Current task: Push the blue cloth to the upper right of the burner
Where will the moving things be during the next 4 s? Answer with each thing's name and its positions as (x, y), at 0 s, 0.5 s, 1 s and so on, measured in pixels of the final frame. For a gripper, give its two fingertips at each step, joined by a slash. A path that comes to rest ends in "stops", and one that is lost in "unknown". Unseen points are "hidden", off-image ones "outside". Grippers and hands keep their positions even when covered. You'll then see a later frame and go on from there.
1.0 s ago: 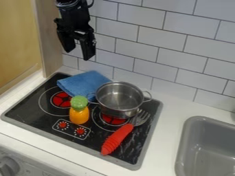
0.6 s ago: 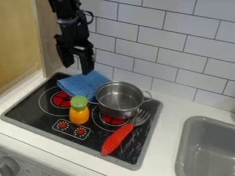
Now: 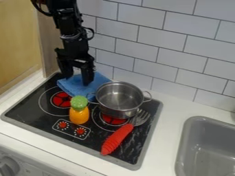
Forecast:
blue cloth: (86, 86) (86, 86) (85, 86) (83, 86) (76, 87) (65, 90) (50, 99) (41, 104) (38, 105)
black robot gripper: (68, 78)/(86, 85) (67, 78)/(85, 85) (67, 83)/(84, 91) (65, 84)/(83, 93) (57, 85)/(74, 94) (43, 88)/(61, 97) (27, 96)/(45, 106) (17, 101)/(35, 112) (11, 99)/(29, 109)

